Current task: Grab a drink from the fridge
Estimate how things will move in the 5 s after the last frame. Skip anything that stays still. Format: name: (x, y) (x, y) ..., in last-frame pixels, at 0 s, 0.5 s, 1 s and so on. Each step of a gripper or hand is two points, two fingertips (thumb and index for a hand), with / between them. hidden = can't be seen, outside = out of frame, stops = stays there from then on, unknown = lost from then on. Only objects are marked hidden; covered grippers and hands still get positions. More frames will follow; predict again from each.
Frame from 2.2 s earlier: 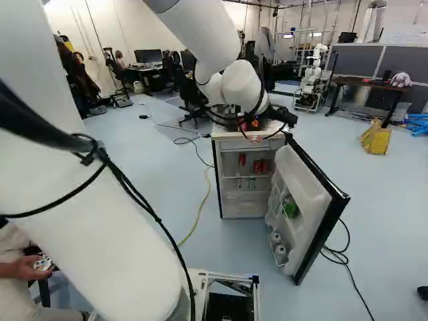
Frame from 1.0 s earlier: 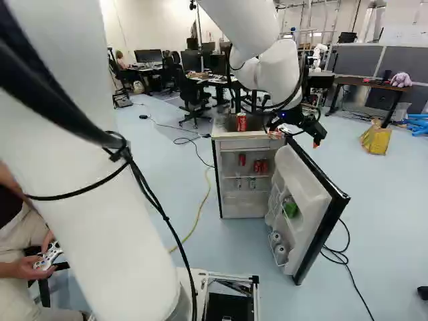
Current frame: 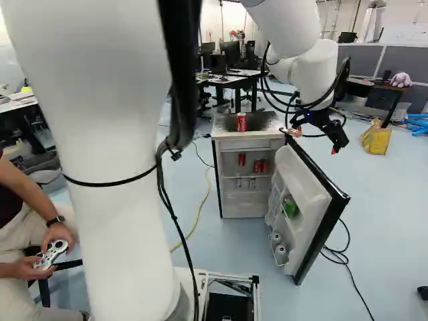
mini fridge door: (305, 209) (305, 209) (305, 209) (305, 209) (305, 209) (305, 209) (305, 209) (305, 209) (305, 209) (299, 209) (294, 209)
black two-finger gripper: (299, 130)/(332, 154) (309, 130)/(338, 156) (317, 130)/(342, 158) (325, 138)/(348, 167) (329, 145)/(350, 176) (331, 152)/(351, 184) (330, 155)/(350, 188) (329, 157)/(349, 189) (327, 159)/(346, 191) (319, 160)/(338, 191) (310, 162)/(330, 192)

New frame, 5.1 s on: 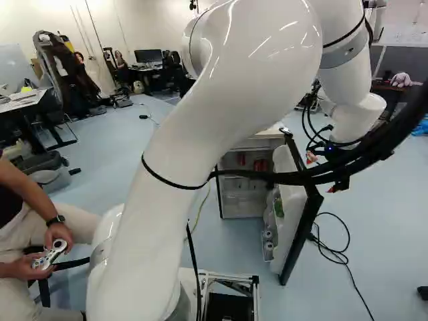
mini fridge door: (293, 209) (282, 209) (275, 207) (270, 206) (265, 203) (261, 200) (258, 197) (255, 194) (253, 191) (252, 189) (251, 187)
black two-finger gripper: (308, 162)/(328, 192) (302, 161)/(322, 190) (295, 160)/(316, 188) (290, 159)/(310, 187) (284, 158)/(304, 185) (279, 158)/(298, 182) (273, 157)/(292, 180) (267, 155)/(286, 178) (261, 154)/(280, 176) (257, 154)/(276, 176) (256, 158)/(275, 180)

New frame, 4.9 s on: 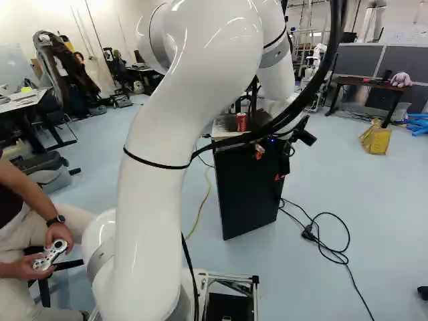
mini fridge door: (251, 187) (251, 187) (251, 186) (251, 186) (251, 185) (250, 183) (250, 181) stops
black two-finger gripper: (257, 158)/(276, 179) (252, 159)/(271, 181) (247, 158)/(267, 179) (242, 157)/(263, 176) (236, 155)/(259, 173) (230, 153)/(253, 170) (224, 150)/(247, 167) (221, 148)/(244, 162) (219, 147)/(241, 160) (218, 148)/(241, 162) (218, 151)/(241, 165)

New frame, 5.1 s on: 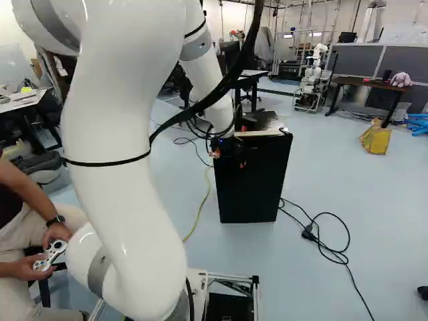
black two-finger gripper: (217, 152)/(241, 166) (219, 150)/(247, 160) (223, 144)/(254, 148) (226, 136)/(257, 139) (228, 133)/(258, 134) (228, 131)/(258, 132) (228, 130)/(258, 130) (229, 129)/(258, 129) (230, 127)/(259, 127) (231, 126)/(259, 126) (231, 124)/(258, 124)

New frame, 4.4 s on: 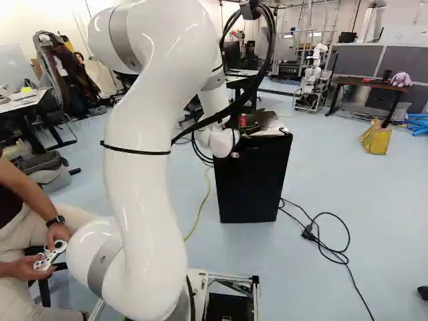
red cola can: (241, 122) (241, 122) (242, 121) (243, 119) (245, 116) (242, 116) (239, 116) (235, 116) (226, 123) (216, 132) (205, 141)
silver game controller: (50, 255) (50, 255) (50, 255) (50, 256) (50, 256) (42, 257) (31, 259) (20, 260) hidden hidden hidden
black two-finger gripper: (231, 126)/(259, 126) (231, 124)/(259, 124) (233, 123)/(257, 122) (235, 121)/(254, 120) (238, 119)/(252, 118) (235, 118)/(249, 118) (232, 118)/(246, 118) (229, 118)/(243, 118) (219, 126)/(234, 125) (209, 134)/(224, 133) (198, 143)/(213, 142)
hand on the left: (43, 257)/(53, 268) (41, 260)/(54, 268) (40, 262)/(54, 268) (41, 263)/(53, 269) (43, 264)/(53, 269) (35, 265)/(44, 270) (26, 266)/(34, 272) (17, 267)/(23, 273) outside outside outside
hand on the right: (51, 249)/(67, 251) (49, 249)/(67, 251) (49, 249)/(67, 252) (49, 250)/(67, 252) (50, 250)/(67, 252) (43, 251)/(59, 253) (34, 252)/(48, 253) (25, 253)/(38, 254) outside outside outside

